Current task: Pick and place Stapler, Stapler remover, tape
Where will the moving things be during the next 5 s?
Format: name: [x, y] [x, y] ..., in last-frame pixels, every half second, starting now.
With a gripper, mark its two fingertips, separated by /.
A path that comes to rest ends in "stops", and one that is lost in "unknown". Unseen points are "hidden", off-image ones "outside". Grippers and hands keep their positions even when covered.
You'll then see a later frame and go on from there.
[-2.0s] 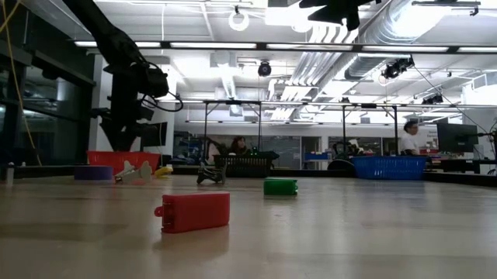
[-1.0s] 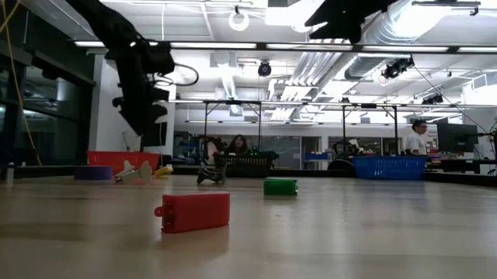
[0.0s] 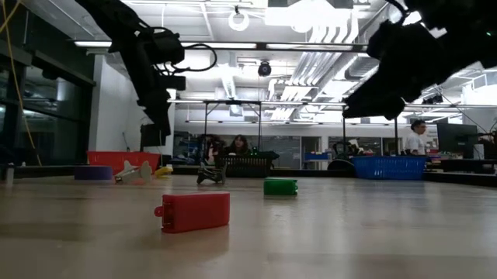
green mini stapler: [280, 187] [280, 187] [280, 187] [280, 187] [280, 187] [280, 187] [279, 186] [278, 186] [277, 178] [275, 139] [276, 74]
robot's left gripper: [167, 132]/[169, 134] [170, 132]/[172, 133] [171, 132]/[172, 133] [171, 132]/[173, 133] [172, 131]/[174, 133] [172, 131]/[173, 133] [172, 131]/[174, 133] [172, 131]/[173, 133] [173, 131]/[174, 132] [199, 117]/[200, 110] [240, 67]/[236, 61]
robot's right gripper: [345, 103]/[342, 115] [364, 142]/[357, 147] [357, 187]/[346, 186] [325, 215]/[319, 208] [314, 214]/[307, 206] [299, 208]/[293, 201] [296, 206]/[293, 201] [293, 202]/[291, 200] [290, 195]/[289, 194] [278, 142]/[278, 142] [277, 77]/[278, 78]

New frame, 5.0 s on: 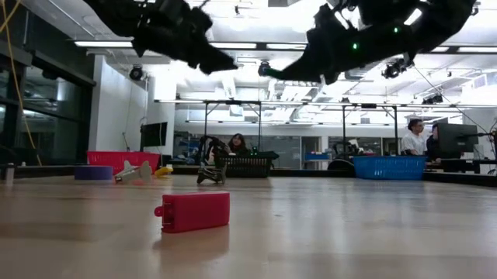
green mini stapler: [276, 74] [276, 40] [272, 35] [270, 32] [268, 30] [267, 33] [266, 35] [260, 43] [252, 53] [222, 86] [180, 115]
robot's left gripper: [240, 67]/[236, 61] [258, 33]/[259, 31] [260, 28]/[261, 26] [259, 31]/[261, 29] [259, 32]/[261, 29] [259, 33]/[260, 31] [259, 32]/[260, 31] [259, 32]/[260, 31] [259, 35]/[259, 35] [220, 87]/[221, 89] [175, 118]/[178, 119]
robot's right gripper: [277, 77]/[278, 78] [276, 43]/[277, 44] [271, 35]/[272, 36] [272, 38]/[272, 38] [269, 33]/[270, 34] [264, 36]/[265, 37] [264, 37]/[265, 38] [264, 37]/[264, 38] [264, 35]/[266, 39] [270, 57]/[276, 63] [271, 60]/[278, 65]

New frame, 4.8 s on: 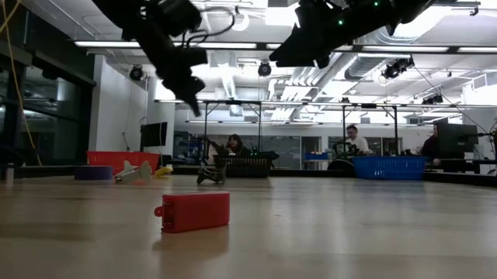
green mini stapler: [194, 106] [158, 128] [142, 149] hidden hidden hidden hidden hidden hidden hidden hidden
robot's left gripper: [194, 105]/[196, 107] [156, 124]/[159, 126] [141, 145]/[144, 147] [136, 154]/[140, 157] [126, 151]/[134, 158] [130, 152]/[138, 159] [139, 140]/[147, 144] [152, 131]/[160, 132] [172, 127]/[177, 127] [177, 123]/[189, 122] [178, 96]/[200, 96]
robot's right gripper: [270, 58]/[276, 64] [271, 60]/[278, 65] [272, 61]/[280, 67] [273, 64]/[281, 70] [274, 66]/[282, 72] [274, 67]/[282, 74] [275, 68]/[283, 75] [279, 64]/[288, 71] [301, 67]/[309, 70] [310, 72]/[318, 72] [325, 72]/[333, 70]

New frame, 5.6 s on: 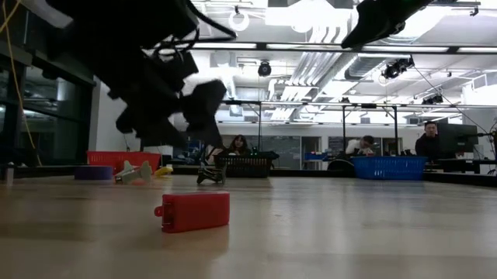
black staple remover: [211, 175] [211, 175] [211, 175] [211, 175] [214, 174] [217, 173] [238, 151] [289, 97] [310, 73] [313, 68] [315, 64]
robot's left gripper: [190, 145]/[221, 143] [185, 180]/[218, 183] [187, 190]/[224, 196] [189, 191]/[225, 197] [197, 194]/[219, 197] [206, 192]/[215, 194] [248, 155]/[255, 156] [295, 97]/[300, 94] [311, 74]/[315, 71] [312, 73]/[316, 69] [313, 70]/[317, 66]
robot's right gripper: [342, 48]/[349, 47] [345, 51]/[352, 50] [345, 51]/[351, 50] [346, 52]/[352, 50] [346, 53]/[351, 52] [346, 55]/[349, 55] [347, 45]/[341, 51] [334, 47]/[325, 54] [322, 58]/[313, 64] [318, 60]/[311, 64] [318, 62]/[314, 64]

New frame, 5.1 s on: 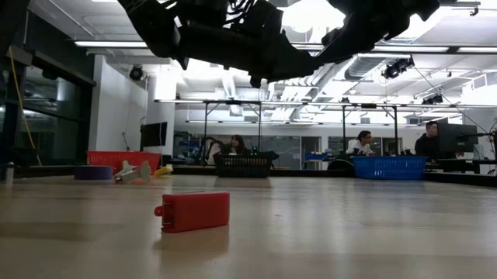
black staple remover: [315, 63] [320, 81] [325, 98] [345, 114] [375, 129] [381, 146] [385, 155] hidden hidden hidden hidden
robot's left gripper: [313, 70]/[317, 66] [313, 70]/[319, 64] [305, 90]/[312, 86] [289, 101]/[294, 97] [282, 105]/[284, 99] [265, 108]/[263, 101] [256, 101]/[253, 94] [250, 106]/[247, 99] [214, 113]/[213, 109] [171, 119]/[172, 120] [171, 122]/[172, 127]
robot's right gripper: [319, 62]/[315, 64] [318, 64]/[315, 66] [327, 84]/[325, 85] [352, 113]/[353, 113] [378, 124]/[382, 123] [378, 140]/[384, 140] [384, 153]/[391, 153] [381, 157]/[397, 155] [357, 153]/[377, 154] [354, 118]/[372, 119] [352, 89]/[368, 95]

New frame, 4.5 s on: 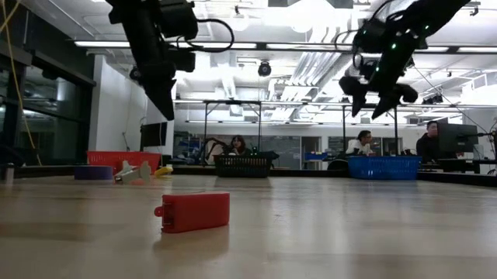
yellow mini stapler: [163, 171] [163, 171] [163, 171] [163, 171] [163, 171] [163, 171] [165, 171] [162, 160] [149, 141] [130, 138] [127, 137]
robot's left gripper: [171, 119]/[172, 120] [171, 122]/[172, 127] [171, 152]/[169, 156] [177, 154]/[171, 157] [175, 170]/[165, 172] [169, 173]/[158, 175] [168, 175]/[162, 176] [167, 167]/[165, 167] [153, 136]/[154, 138] [132, 137]/[135, 139] [126, 135]/[131, 139]
robot's right gripper: [354, 118]/[372, 119] [352, 89]/[368, 95] [351, 86]/[365, 92] stops

